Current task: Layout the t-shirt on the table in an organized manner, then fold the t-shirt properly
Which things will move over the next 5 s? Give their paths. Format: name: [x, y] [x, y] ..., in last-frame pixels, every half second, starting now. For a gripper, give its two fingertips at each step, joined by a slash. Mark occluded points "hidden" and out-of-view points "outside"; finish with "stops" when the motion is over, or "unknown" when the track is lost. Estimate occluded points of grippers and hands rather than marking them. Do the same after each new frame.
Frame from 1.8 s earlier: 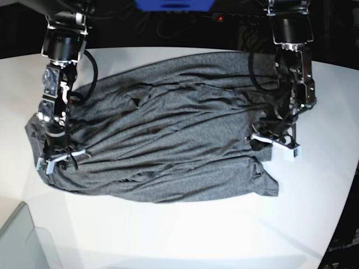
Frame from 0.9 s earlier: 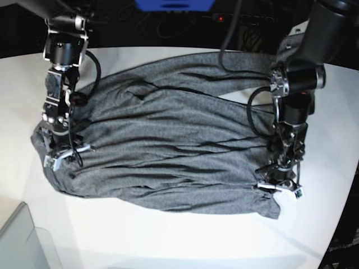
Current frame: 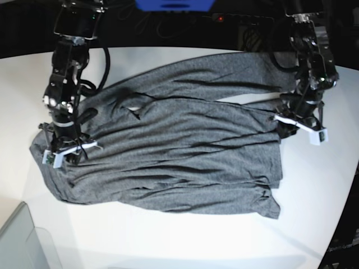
gray long-sleeve t-shirt: [174, 140] [174, 140] [174, 140] [174, 139] [176, 136] [177, 133] [177, 133] [177, 133] [177, 133] [173, 136] [168, 139]
robot's left gripper: [285, 137]/[280, 138] [292, 113]/[279, 119] [284, 118]/[283, 119] [298, 132]/[298, 132] [307, 109]/[306, 109] [300, 86]/[300, 86] [329, 99]/[317, 105] [272, 172]/[263, 174] [276, 176]/[268, 178] [276, 186]/[268, 188] [268, 211]/[259, 214]
robot's right gripper: [76, 162]/[72, 160] [81, 144]/[77, 142] [80, 139]/[77, 137] [80, 139]/[76, 138] [81, 139]/[77, 137] [81, 139]/[77, 137] [80, 140]/[76, 138] [77, 148]/[76, 148] [80, 170]/[80, 170] [88, 183]/[87, 182] [59, 180]/[58, 179]

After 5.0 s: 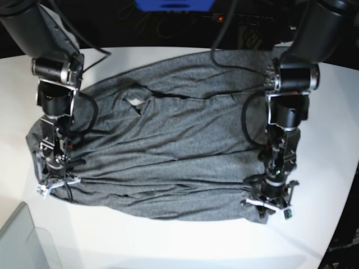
gray long-sleeve t-shirt: [168, 139] [167, 139] [165, 141] [165, 141] [165, 141] [163, 140] [160, 138] [160, 135] stops
robot's left gripper: [268, 211]/[259, 214] [257, 176]/[248, 178] [259, 184]/[251, 187] [275, 200]/[267, 203] [271, 175]/[262, 177] [270, 138]/[262, 140] [268, 126]/[260, 128] [280, 124]/[271, 126] [286, 118]/[276, 119] [285, 66]/[261, 67] [296, 63]/[274, 67]
robot's right gripper: [59, 180]/[58, 179] [72, 171]/[71, 171] [97, 134]/[96, 134] [96, 134]/[95, 134] [90, 139]/[90, 139] [91, 108]/[91, 108] [81, 88]/[80, 88] [79, 76]/[79, 75] [74, 83]/[73, 83] [85, 75]/[76, 73] [87, 76]/[75, 73]

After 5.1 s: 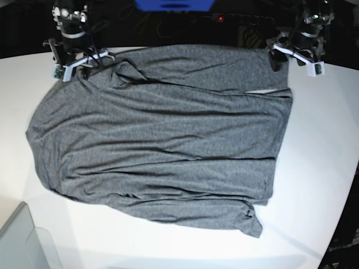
gray long-sleeve t-shirt: [160, 134] [160, 134] [160, 134] [160, 134] [160, 134] [160, 139] [158, 151] stops
robot's left gripper: [296, 65]/[274, 68] [278, 70]/[274, 70] [275, 70]/[274, 70] [277, 70]/[276, 70] [278, 70]/[277, 70] [288, 85]/[287, 85] [296, 109]/[295, 109] [294, 109]/[293, 110] [293, 122]/[292, 123] [294, 125]/[287, 128] [296, 108]/[285, 111]
robot's right gripper: [87, 76]/[75, 73] [86, 76]/[75, 73] [82, 76]/[62, 70] [79, 69]/[59, 62] [82, 71]/[73, 68] [72, 81]/[71, 80] [69, 101]/[68, 101] [69, 124]/[68, 124] [79, 131]/[78, 131] [78, 134]/[77, 134] [85, 128]/[72, 124]

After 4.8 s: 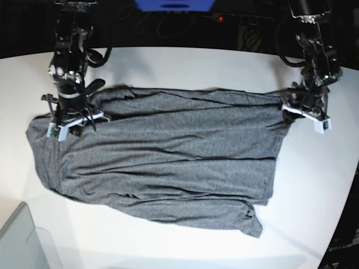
gray long-sleeve t-shirt: [159, 154] [159, 154] [159, 154] [159, 154] [159, 154] [159, 154] [158, 153] [159, 151] [161, 147] [165, 142] [167, 141]
robot's left gripper: [296, 118]/[285, 122] [298, 104]/[281, 109] [296, 108]/[284, 113] [291, 109]/[290, 110] [280, 109]/[279, 110] [280, 108]/[279, 109] [280, 108]/[279, 108] [279, 99]/[278, 100] [291, 96]/[291, 96] [311, 96]/[310, 97] [312, 97]/[311, 97]
robot's right gripper: [79, 133]/[76, 131] [87, 118]/[73, 113] [91, 112]/[76, 108] [121, 97]/[103, 93] [132, 97]/[112, 97] [130, 90]/[110, 90] [121, 91]/[119, 91] [120, 85]/[119, 85] [118, 73]/[116, 73] [145, 54]/[144, 54] [145, 54]/[144, 54]

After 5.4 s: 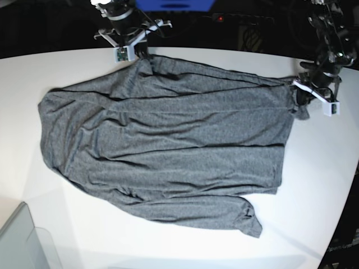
robot's left gripper: [299, 102]/[298, 102] [298, 105]/[297, 105] [298, 101]/[297, 101] [295, 101]/[294, 101] [295, 101]/[294, 101] [293, 101]/[292, 101] [292, 100]/[286, 101] [301, 93]/[294, 94] [303, 84]/[284, 88] [301, 85]/[284, 89] [292, 87]/[291, 87]
robot's right gripper: [145, 53]/[144, 54] [153, 46]/[139, 47] [109, 67]/[92, 68] [107, 90]/[87, 94] [112, 99]/[92, 103] [102, 103]/[97, 104] [84, 103]/[83, 103] [85, 101]/[85, 101] stops

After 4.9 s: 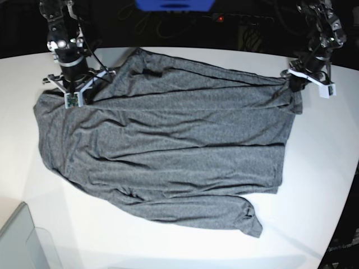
gray long-sleeve t-shirt: [167, 140] [167, 140] [167, 140] [167, 139] [168, 137] [170, 137] [169, 142] [167, 149] [166, 151] stops
robot's left gripper: [292, 87]/[291, 87] [293, 87]/[292, 88] [293, 89]/[291, 89] [295, 88]/[294, 88] [300, 85]/[299, 85] [309, 84]/[307, 85] [311, 103]/[310, 103] [314, 131]/[313, 132] [299, 146]/[298, 147] [294, 146]/[292, 146] [300, 144]/[288, 147]
robot's right gripper: [87, 101]/[86, 101] [90, 101]/[82, 102] [113, 80]/[93, 79] [144, 58]/[125, 58] [137, 52]/[135, 52] [146, 60]/[145, 60] [139, 76]/[137, 76] [140, 101]/[138, 101] [136, 119]/[134, 119] [135, 125]/[134, 125] [121, 131]/[112, 130]

